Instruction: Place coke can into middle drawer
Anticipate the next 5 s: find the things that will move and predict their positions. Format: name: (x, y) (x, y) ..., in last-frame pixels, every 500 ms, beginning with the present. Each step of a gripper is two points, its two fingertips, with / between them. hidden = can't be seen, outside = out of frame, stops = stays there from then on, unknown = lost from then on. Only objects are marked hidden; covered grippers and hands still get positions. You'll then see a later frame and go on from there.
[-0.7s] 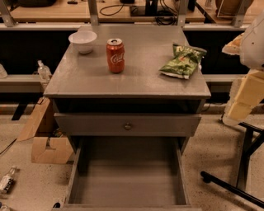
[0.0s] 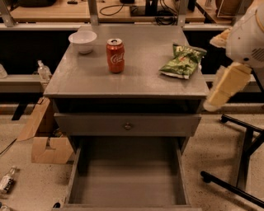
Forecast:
red Coke can: (116, 56) (116, 56) (116, 56) (116, 56) (116, 56) (116, 56) (116, 56) (115, 54) (109, 52) (103, 57) (103, 72)
robot gripper: (208, 107)/(211, 42) (177, 81)/(193, 31) (152, 62)/(176, 21) (136, 53)/(164, 16) (131, 53)/(159, 18) (116, 53)/(142, 23) (107, 56)/(130, 32) (101, 57)/(116, 42) (95, 55)/(103, 45) (90, 61)/(96, 49) (89, 80)/(94, 62)

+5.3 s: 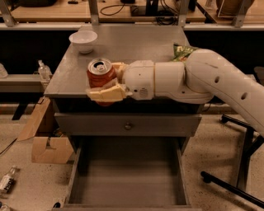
red Coke can: (102, 82) (100, 92) (93, 121) (92, 136) (91, 152) (88, 158) (86, 166) (87, 171) (92, 172) (94, 173) (95, 174)
robot gripper: (88, 93)/(94, 70) (86, 104)/(91, 82) (80, 133)/(86, 111) (81, 149)/(86, 127) (81, 164)/(85, 143) (79, 170)/(82, 151) (77, 177)/(80, 160) (78, 181)/(81, 165) (84, 182)/(86, 166) (87, 184)/(89, 168) (87, 184)/(89, 169)

